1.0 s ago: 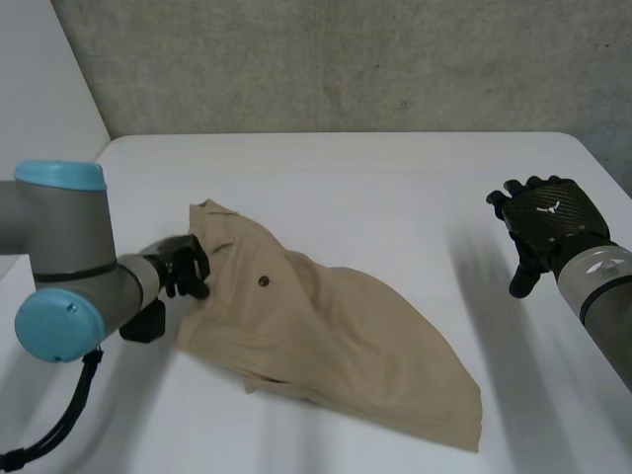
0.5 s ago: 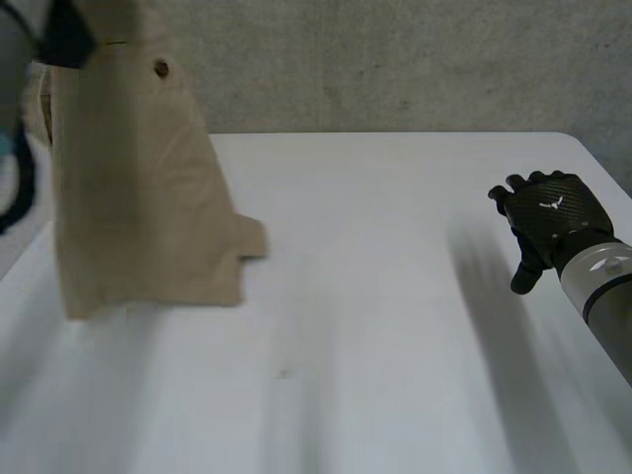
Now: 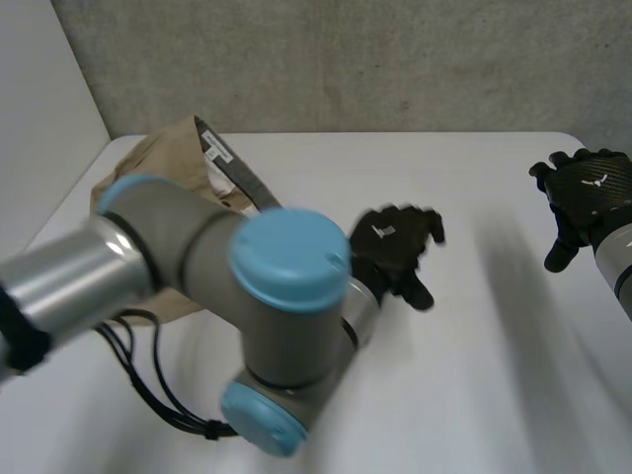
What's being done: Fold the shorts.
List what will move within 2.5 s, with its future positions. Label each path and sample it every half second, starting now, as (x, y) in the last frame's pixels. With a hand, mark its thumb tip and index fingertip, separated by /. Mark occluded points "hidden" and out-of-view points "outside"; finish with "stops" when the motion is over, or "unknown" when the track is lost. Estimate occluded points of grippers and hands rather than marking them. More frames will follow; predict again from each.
khaki shorts: (178, 231) (181, 234) (180, 234) (180, 234) (216, 242) (273, 273)
left black-gloved robot hand: (426, 304)/(440, 240) (234, 251)/(240, 204) (248, 252)/(255, 217) (263, 253)/(270, 229) (290, 266)/(300, 235) (270, 312)/(283, 259)
right black-gloved robot hand: (552, 267)/(533, 172) (512, 295)/(486, 204) (511, 299)/(485, 210) (511, 303)/(483, 215) (504, 307)/(470, 223) (478, 330)/(425, 255)

